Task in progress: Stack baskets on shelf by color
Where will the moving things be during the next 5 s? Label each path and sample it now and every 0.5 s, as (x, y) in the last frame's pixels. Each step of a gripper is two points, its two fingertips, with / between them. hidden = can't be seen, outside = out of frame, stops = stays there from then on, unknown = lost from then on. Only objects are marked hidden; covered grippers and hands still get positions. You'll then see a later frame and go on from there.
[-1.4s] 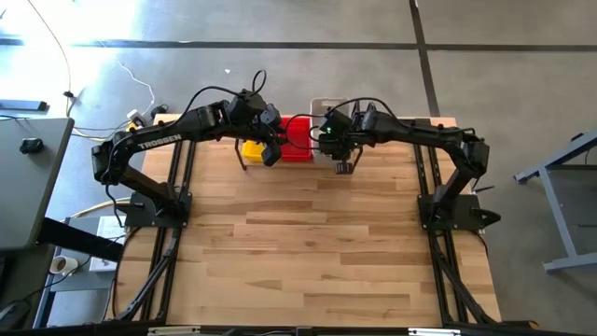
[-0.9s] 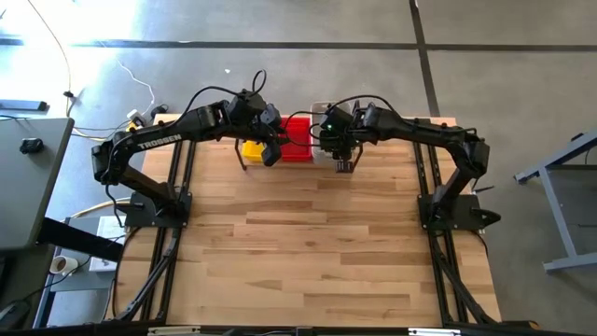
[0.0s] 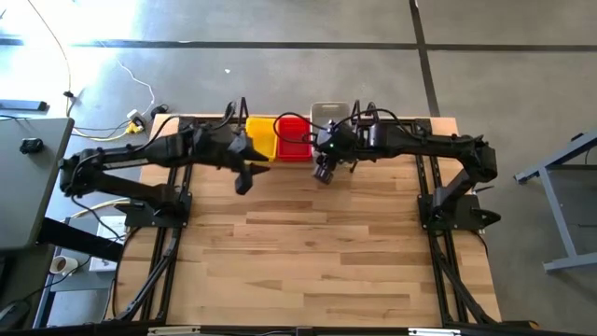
robot's left gripper: (269, 159)/(271, 167) (253, 180)/(253, 188) (240, 191)/(239, 199) stops
robot's right gripper: (315, 158)/(319, 151) (305, 163)/(310, 156) (313, 147)/(318, 140) (345, 129)/(351, 121) (398, 126)/(403, 118) (393, 156)/(396, 149) (381, 186)/(381, 179) (376, 197)/(375, 191) stops

